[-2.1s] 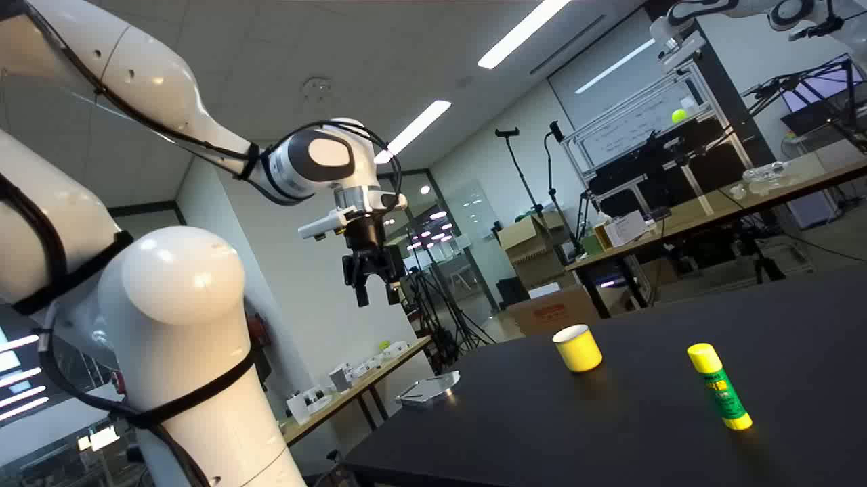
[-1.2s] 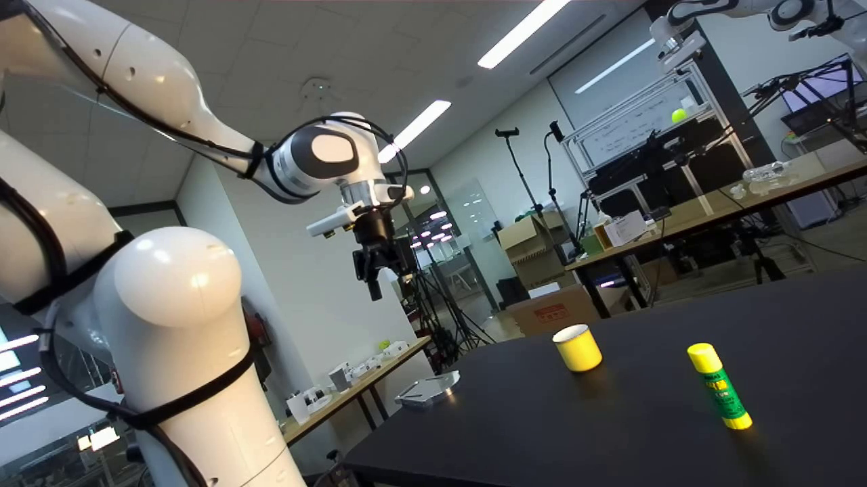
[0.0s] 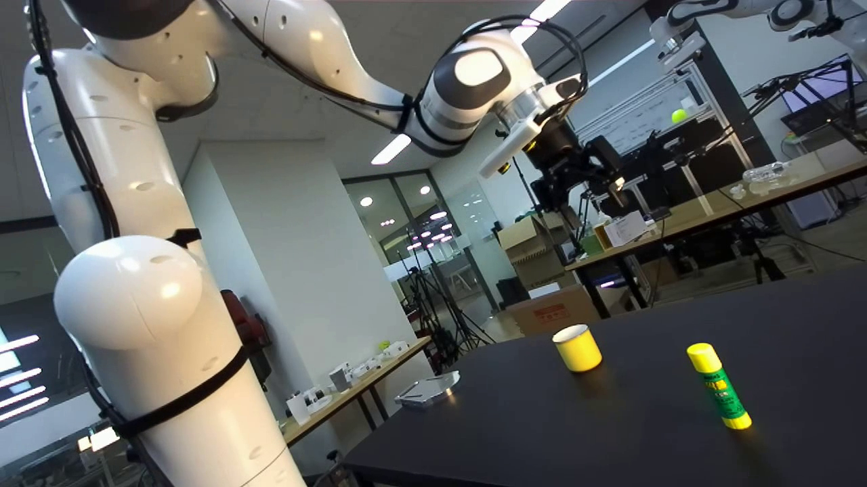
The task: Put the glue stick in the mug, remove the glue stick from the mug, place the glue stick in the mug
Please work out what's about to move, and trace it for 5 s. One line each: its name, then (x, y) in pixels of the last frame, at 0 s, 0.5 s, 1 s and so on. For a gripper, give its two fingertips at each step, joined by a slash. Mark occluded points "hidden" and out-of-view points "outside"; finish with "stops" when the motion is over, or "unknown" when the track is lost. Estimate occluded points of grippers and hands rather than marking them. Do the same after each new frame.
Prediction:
green and yellow glue stick: (719, 387) (719, 387) (719, 387) (719, 387) (721, 388) (723, 389) (687, 362) (619, 311) (571, 293) (573, 290) (568, 298)
gripper: (623, 204)/(580, 225) (642, 200)/(597, 220) (662, 244)/(615, 258) (699, 304)/(648, 311) (727, 344)/(672, 347) (745, 369)/(701, 368) (709, 383)/(691, 381) (625, 311)/(612, 312) (566, 290)/(555, 292) (572, 289)/(561, 291) (574, 283)/(563, 286)

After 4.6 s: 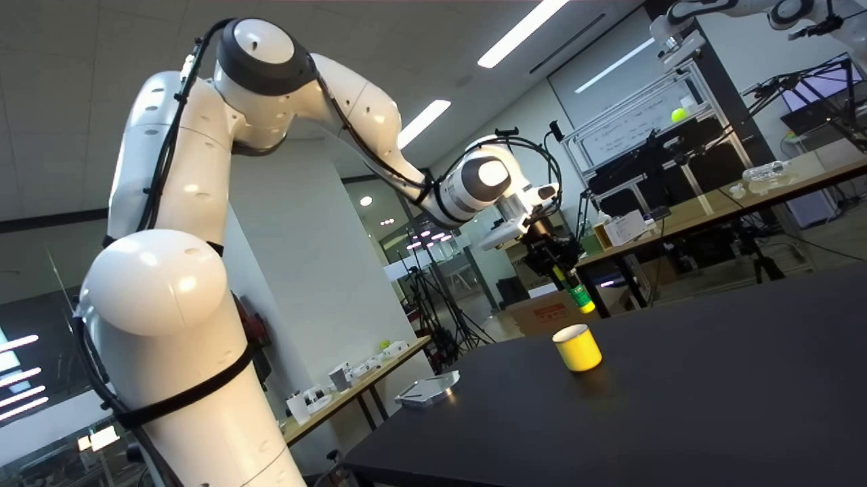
green and yellow glue stick: (573, 289) (567, 300) (562, 311) (564, 322) (569, 333) (570, 335) (574, 338) stops
gripper: (576, 285)/(564, 288) (570, 288)/(559, 291) (560, 308)/(549, 310) (567, 317)/(557, 319) (574, 329)/(563, 331) (576, 332)/(565, 334) (580, 335)/(567, 337) (583, 321)/(556, 326) (581, 311)/(552, 317) (580, 314)/(552, 319) (576, 320)/(559, 323)

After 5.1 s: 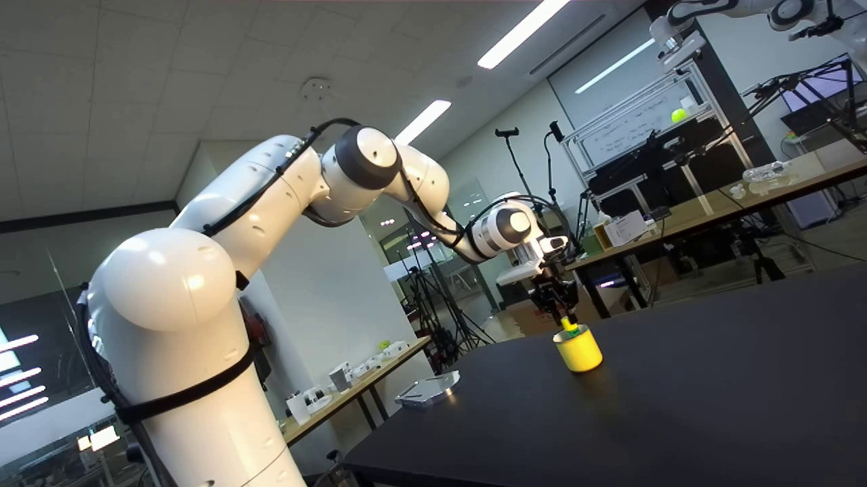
green and yellow glue stick: (576, 340) (568, 334) (539, 328) (507, 321) (490, 326) (477, 333) (464, 341) (452, 353) (450, 357) (447, 360) (444, 364)
gripper: (575, 321)/(561, 323) (567, 319)/(557, 320) (536, 302)/(526, 305) (503, 301)/(495, 305) (498, 305)/(489, 309) (495, 308)/(486, 312) (466, 326)/(457, 330) (448, 339)/(439, 343) (449, 340)/(440, 345) (447, 343)/(439, 347) (441, 349)/(432, 353)

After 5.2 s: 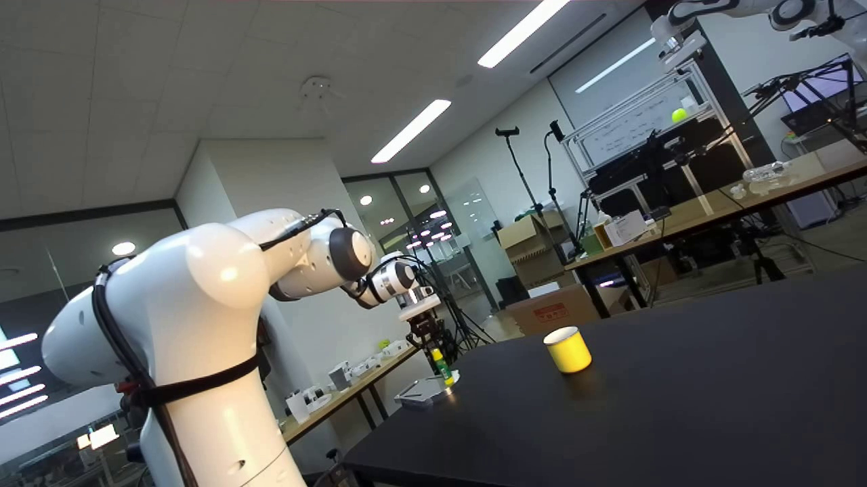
gripper: (440, 351)/(432, 356) (441, 353)/(433, 357) (444, 350)/(429, 357) (444, 339)/(421, 351) (430, 319)/(409, 334) (425, 307)/(405, 322) (441, 307)/(421, 322) (449, 322)/(426, 336) (445, 334)/(422, 345) (445, 339)/(422, 351) (447, 343)/(424, 356)

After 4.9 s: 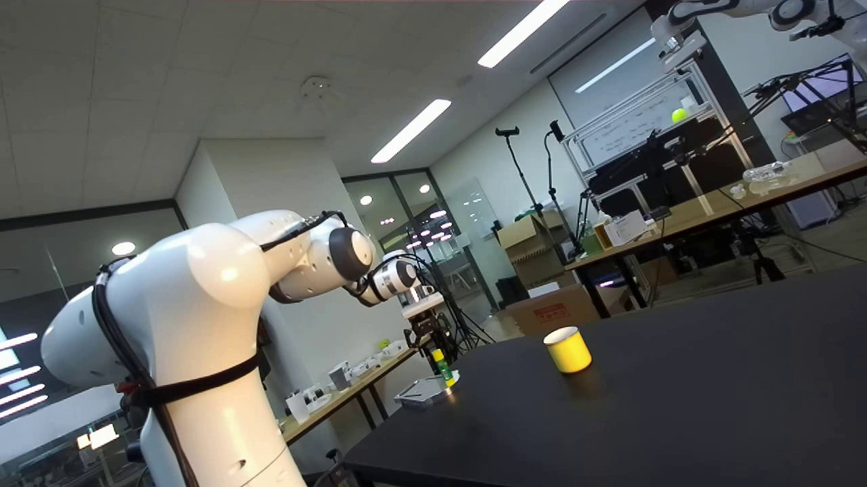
green and yellow glue stick: (444, 368) (445, 368) (447, 363) (456, 339) (464, 315) (478, 298) (500, 295) (524, 294) (546, 299) stops
gripper: (447, 343)/(424, 355) (447, 349)/(430, 358) (442, 350)/(435, 354) (445, 334)/(438, 339) (454, 300)/(447, 306) (472, 281)/(465, 287) (496, 274)/(489, 280) (521, 277)/(512, 282) (545, 278)/(535, 284) stops

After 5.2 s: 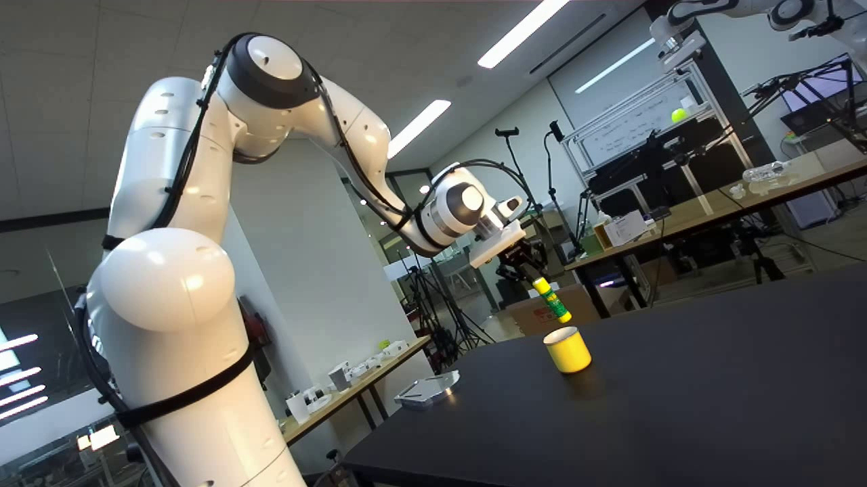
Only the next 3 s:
green and yellow glue stick: (551, 300) (549, 305) (554, 315) (561, 327) (565, 335) stops
gripper: (548, 280)/(538, 286) (545, 285)/(536, 291) (551, 298)/(541, 303) (562, 312)/(551, 316) (566, 316)/(555, 321) stops

